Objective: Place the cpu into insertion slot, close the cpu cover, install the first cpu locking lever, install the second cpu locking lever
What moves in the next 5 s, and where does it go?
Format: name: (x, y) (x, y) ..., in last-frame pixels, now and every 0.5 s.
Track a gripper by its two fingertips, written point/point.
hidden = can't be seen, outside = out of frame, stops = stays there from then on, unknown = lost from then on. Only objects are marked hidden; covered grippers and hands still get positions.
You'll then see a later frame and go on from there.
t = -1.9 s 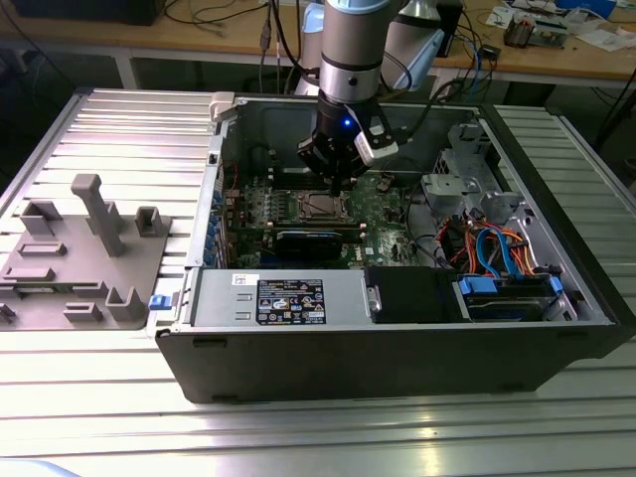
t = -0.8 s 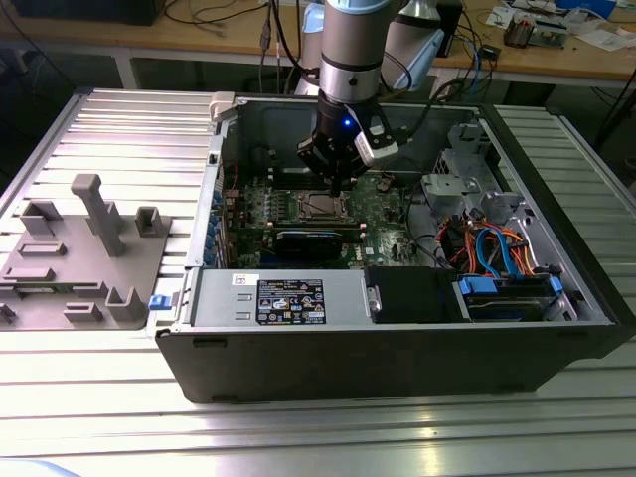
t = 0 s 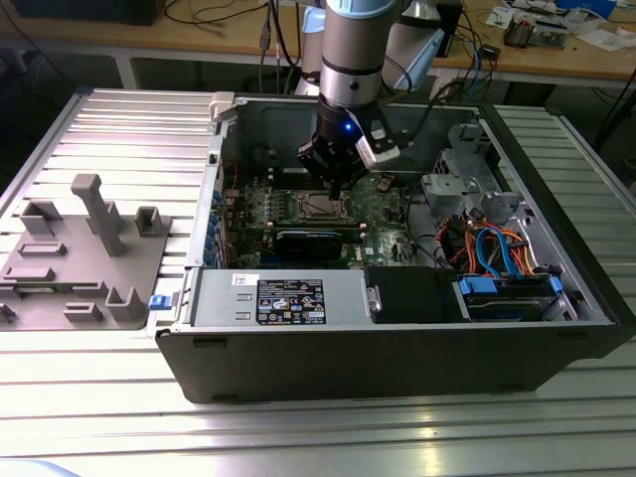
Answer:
gripper: (334, 197)/(333, 197) (334, 196)/(334, 196) (334, 192)/(334, 192) (334, 197)/(333, 197) (333, 198)/(333, 198) (333, 200)/(333, 200) (333, 202)/(333, 202) (332, 207)/(332, 207) (324, 208)/(323, 208) (321, 211)/(321, 211) (318, 211)/(317, 211)

